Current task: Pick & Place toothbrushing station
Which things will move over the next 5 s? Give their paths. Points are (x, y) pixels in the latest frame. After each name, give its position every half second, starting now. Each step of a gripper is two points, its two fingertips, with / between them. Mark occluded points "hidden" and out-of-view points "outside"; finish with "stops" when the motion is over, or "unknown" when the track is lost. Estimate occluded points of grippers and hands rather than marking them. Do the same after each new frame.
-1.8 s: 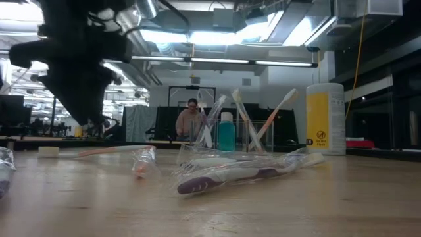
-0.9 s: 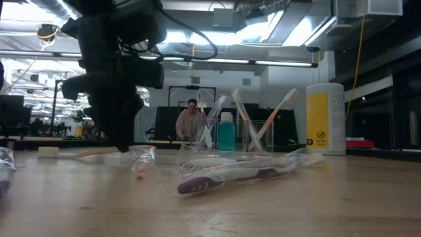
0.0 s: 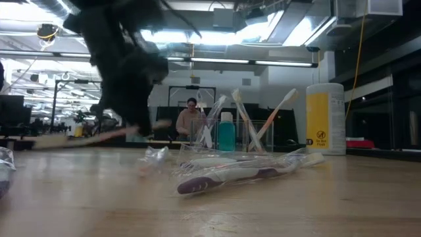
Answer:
orange and white toothbrush: (102, 136) (153, 16) hidden hidden hidden hidden hidden hidden hidden hidden hidden
robot's left gripper: (146, 136)/(148, 135) (176, 30)/(177, 26) outside outside outside outside outside outside outside outside outside

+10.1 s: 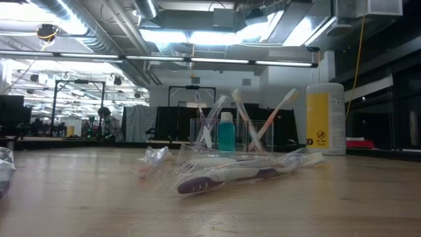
orange and white toothbrush: hidden hidden (237, 14) (252, 73) (260, 100) (260, 117) (253, 126) (259, 142) (264, 151) stops
robot's left gripper: outside outside outside outside outside (223, 47)/(233, 25) (213, 71)/(220, 64) (225, 77)/(232, 70) (194, 123)/(197, 119) (214, 123)/(218, 118) (221, 154)/(226, 153)
robot's right gripper: outside outside outside (250, 57)/(250, 58) (258, 82)/(258, 83) (252, 99)/(253, 100) (258, 82)/(264, 90) (263, 80)/(268, 87) (278, 70)/(281, 79) (297, 65)/(300, 74) (317, 44)/(318, 57)

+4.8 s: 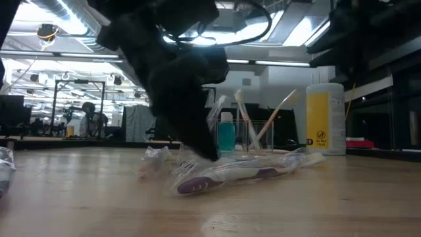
wrapped purple and white toothbrush: (222, 161) (234, 154) (246, 147) (259, 69) hidden hidden hidden hidden hidden hidden hidden
robot's left gripper: (210, 159)/(214, 159) (228, 158)/(228, 158) (248, 141)/(248, 141) (256, 79)/(256, 79) outside outside outside outside outside outside outside
robot's right gripper: (308, 54)/(310, 65) (329, 36)/(329, 50) (336, 21)/(336, 38) outside/(330, 9) outside outside outside outside outside outside outside

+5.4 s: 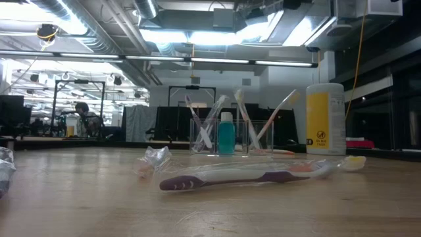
wrapped purple and white toothbrush: hidden hidden hidden (209, 94) (208, 105) (207, 116) stops
robot's left gripper: outside outside outside (141, 78)/(137, 52) (174, 84)/(178, 65) (187, 75)/(195, 56) (202, 73)/(202, 54) (227, 135)/(228, 124) (305, 158)/(319, 148) (297, 156)/(312, 148) (292, 171)/(301, 168)
robot's right gripper: outside outside (221, 28)/(221, 29) (212, 73)/(212, 74) (210, 102)/(212, 104) (206, 71)/(213, 81) (234, 16)/(238, 36) (312, 11)/(316, 36) (375, 1)/(378, 32) outside/(395, 22) outside/(395, 26)

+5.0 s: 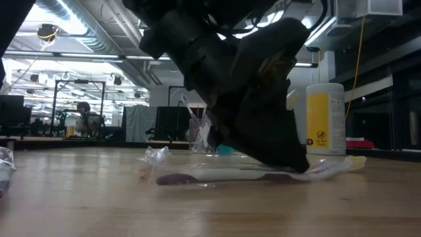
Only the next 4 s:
wrapped purple and white toothbrush: (251, 174) (262, 138) (256, 56) (252, 26) (248, 6) (242, 3) (230, 15) (211, 61) (199, 88)
robot's left gripper: (292, 171)/(301, 168) (321, 137)/(321, 137) (271, 46)/(271, 46) outside outside outside outside outside (150, 25)/(154, 16)
robot's right gripper: outside/(395, 26) outside/(383, 7) outside outside outside outside outside (218, 40)/(218, 41) (196, 81)/(197, 81)

